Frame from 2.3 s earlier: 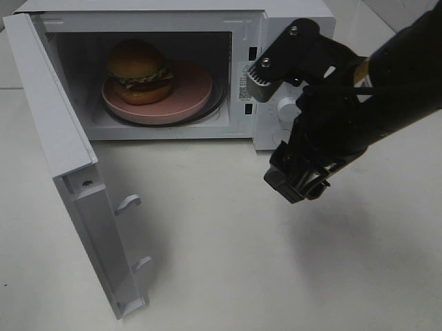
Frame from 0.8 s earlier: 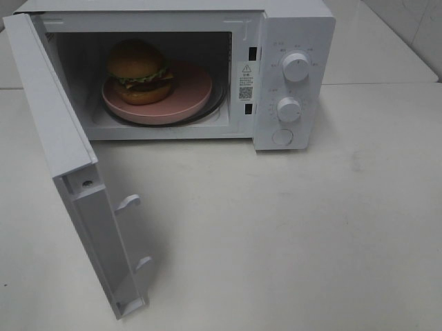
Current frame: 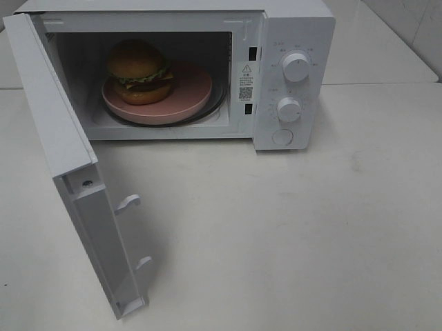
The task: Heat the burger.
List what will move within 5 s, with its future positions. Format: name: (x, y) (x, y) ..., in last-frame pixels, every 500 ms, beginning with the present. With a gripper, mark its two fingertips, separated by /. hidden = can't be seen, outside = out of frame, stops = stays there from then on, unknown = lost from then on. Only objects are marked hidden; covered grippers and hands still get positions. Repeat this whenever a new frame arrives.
white microwave door: (72, 153) (72, 153) (72, 153) (72, 153) (72, 153) (72, 153) (72, 153) (72, 153) (72, 153) (82, 147) (108, 130)

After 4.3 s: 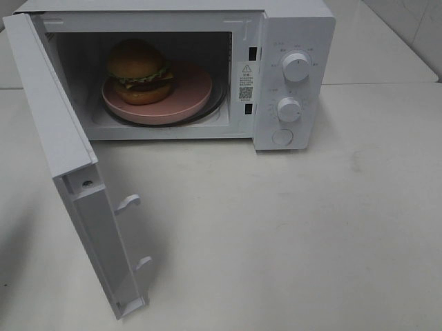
white microwave door: (72, 153) (97, 137) (123, 120) (136, 108) (140, 98) (144, 88) (146, 85) stops
left gripper: outside outside (99, 94)/(104, 101) (116, 85)/(121, 91) (144, 70)/(150, 74) (173, 54)/(179, 57) (191, 56)/(197, 58) (203, 61)/(209, 63) (212, 86)/(218, 88) (244, 147)/(250, 152) (171, 164)/(165, 177)

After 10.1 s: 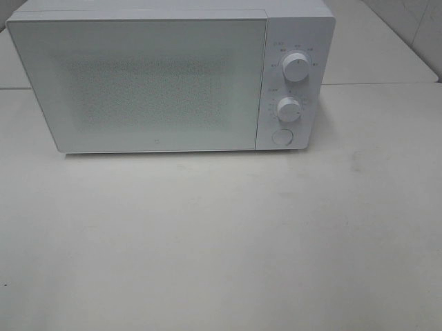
right gripper: outside outside (415, 109)/(434, 94) (379, 93)/(421, 77) (352, 92)/(410, 85) (327, 103)/(387, 102) (308, 114)/(368, 116) (290, 111)/(347, 113) (272, 113)/(324, 114) (269, 103)/(315, 105) (267, 110)/(312, 111)

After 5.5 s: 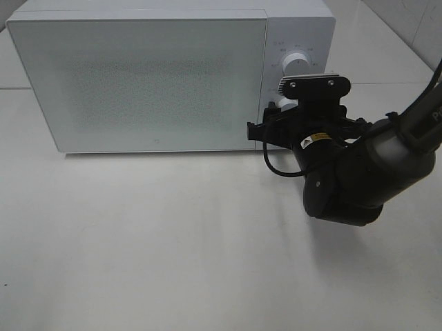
right gripper: (271, 108)/(310, 108) (277, 109)/(301, 110) (279, 106)/(300, 113) (280, 103)/(298, 116) (282, 101)/(297, 119) (285, 100)/(294, 120) (288, 99)/(290, 121) (290, 99)/(288, 126) (289, 102)/(290, 136) (289, 104)/(291, 147) (272, 130)/(287, 166)

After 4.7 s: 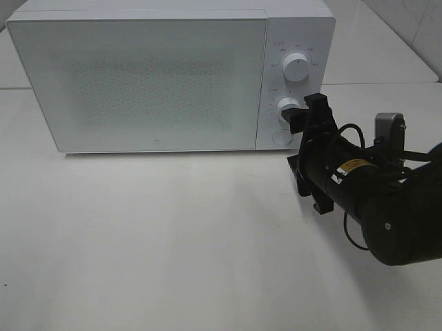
right gripper: (287, 114)/(290, 161) (259, 143)/(285, 170) (235, 170)/(283, 176) (275, 173)/(326, 157) (343, 188)/(390, 169) outside outside outside outside outside outside

